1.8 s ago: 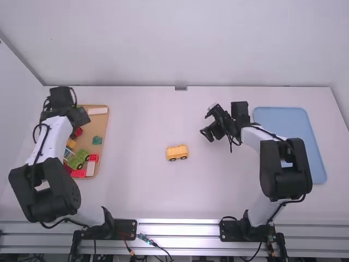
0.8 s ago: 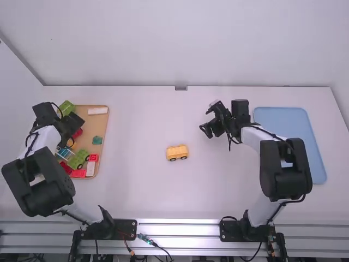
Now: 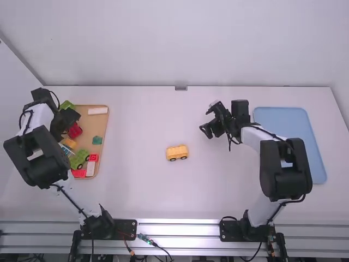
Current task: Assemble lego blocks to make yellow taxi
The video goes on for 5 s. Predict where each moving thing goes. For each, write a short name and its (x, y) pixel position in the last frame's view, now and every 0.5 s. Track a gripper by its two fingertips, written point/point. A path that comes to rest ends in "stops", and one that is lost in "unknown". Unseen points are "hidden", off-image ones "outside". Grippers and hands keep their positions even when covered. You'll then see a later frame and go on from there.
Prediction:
robot's left gripper: (62, 137)/(76, 120) (63, 142)/(77, 125) (66, 145)/(80, 130) (66, 148)/(79, 134) (66, 148)/(78, 135) (70, 149)/(81, 137) (68, 151)/(78, 139) (68, 150)/(75, 141) stops

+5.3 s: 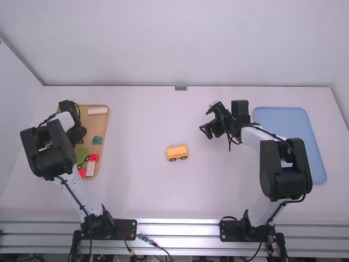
yellow roof block: hidden hidden hidden hidden hidden (139, 112) (149, 123) (162, 136) (169, 144) (173, 150) (176, 148)
robot's left gripper: (69, 148)/(77, 139) (69, 146)/(76, 137) (69, 146)/(73, 140) (69, 147)/(73, 143) (70, 131)/(75, 127) (122, 116)/(128, 116) (154, 138)/(157, 143) (161, 141)/(163, 146) (168, 144)/(170, 150) (172, 144)/(173, 150) (173, 144)/(175, 150)
robot's right gripper: (200, 127)/(215, 116) (200, 127)/(215, 116) (202, 127)/(216, 116) (202, 127)/(216, 116) (202, 127)/(216, 116) (202, 128)/(217, 117) (197, 146)/(205, 128) (189, 154)/(193, 134) (185, 160)/(184, 139) (180, 161)/(179, 141) (180, 162)/(178, 142)

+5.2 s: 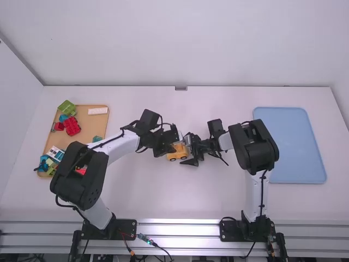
yellow wheeled car base: (177, 153) (177, 153) (177, 153) (177, 153) (177, 153) (177, 153) (178, 153) (178, 153) (178, 153) (178, 149) (204, 123)
yellow roof block: (177, 147) (177, 148) (177, 149) (177, 149) (177, 149) (177, 150) (177, 150) (178, 150) (177, 150) (178, 146) (205, 120)
robot's left gripper: (174, 144)/(175, 150) (174, 145)/(175, 150) (174, 146)/(175, 152) (175, 147)/(176, 152) (176, 147)/(177, 152) (176, 147)/(177, 153) (177, 148)/(178, 153) (177, 148)/(178, 153) (173, 140)/(179, 159) (132, 109)/(150, 121) (131, 133)/(150, 139)
robot's right gripper: (180, 162)/(178, 142) (180, 162)/(178, 142) (179, 158)/(178, 145) (179, 157)/(178, 146) (179, 157)/(178, 146) (179, 157)/(178, 146) (180, 157)/(178, 146) (180, 157)/(179, 146) (180, 157)/(179, 146) (180, 155)/(179, 144) (192, 130)/(196, 120)

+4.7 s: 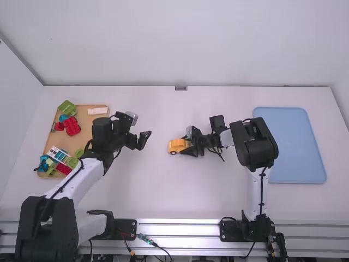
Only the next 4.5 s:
yellow wheeled car base: (179, 147) (221, 108) (276, 129) (280, 151) (279, 155) hidden (279, 157) stops
yellow roof block: (178, 144) (222, 104) (278, 127) (282, 150) hidden hidden (282, 155) stops
robot's left gripper: (132, 121)/(150, 131) (130, 141)/(149, 145) (130, 135)/(149, 138) (131, 136)/(150, 140) (123, 126)/(144, 128) (117, 103)/(140, 103) (106, 110)/(126, 110) (109, 131)/(121, 131) (115, 153)/(118, 153) (116, 156)/(116, 156)
robot's right gripper: (180, 152)/(180, 141) (215, 114)/(224, 106) (270, 129)/(285, 130) (272, 150)/(292, 156) (264, 133)/(287, 137) (239, 106)/(264, 103) (240, 114)/(260, 113) (243, 135)/(255, 136) (244, 156)/(247, 156) (248, 155)/(248, 155)

